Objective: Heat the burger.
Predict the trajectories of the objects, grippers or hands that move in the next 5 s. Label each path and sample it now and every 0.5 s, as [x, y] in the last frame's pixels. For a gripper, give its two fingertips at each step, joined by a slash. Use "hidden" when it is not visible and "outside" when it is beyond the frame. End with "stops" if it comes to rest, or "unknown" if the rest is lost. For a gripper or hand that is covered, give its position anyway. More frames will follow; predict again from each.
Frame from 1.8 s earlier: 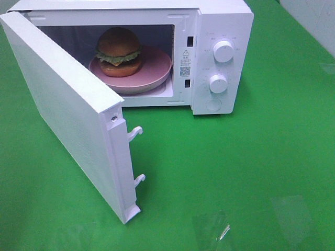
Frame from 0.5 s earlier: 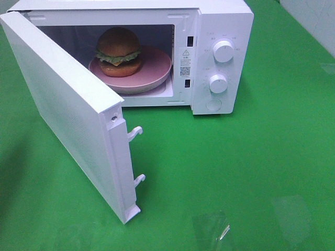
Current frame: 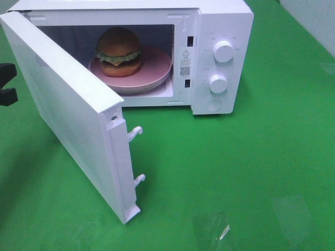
white microwave door: [69, 109] [97, 91] [105, 78] [110, 68] stops
left gripper: [15, 68]/[16, 72] [54, 78]/[55, 83] [82, 71]/[83, 75] [115, 66]/[116, 70] [145, 62]/[146, 66] [168, 60]/[170, 64] [180, 75]/[186, 78] [166, 112]/[174, 116] [106, 114]/[113, 118] outside outside

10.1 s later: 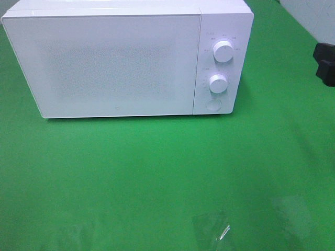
right gripper: [316, 49]/[334, 49] [273, 66]/[317, 64] [244, 82]/[295, 81] [221, 88]/[272, 87] [212, 89]/[261, 87] [205, 85]/[251, 84] [199, 82]/[242, 81] [196, 88]/[239, 86] [199, 83]/[239, 82] [208, 83]/[228, 84] [211, 78]/[225, 90]

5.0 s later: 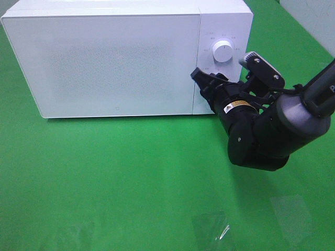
right gripper: [211, 78]/[226, 89] [216, 76]/[220, 91] [219, 75]/[216, 93] [216, 70]/[214, 101] [208, 71]/[215, 107] [204, 82]/[215, 99] [204, 90]/[213, 90] outside outside outside outside

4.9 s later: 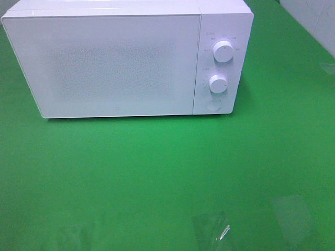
right gripper: outside outside outside outside outside outside [269, 59]/[274, 56] [225, 82]/[230, 81] [221, 85]/[225, 90] [229, 97]/[231, 104] [227, 118]/[228, 124]

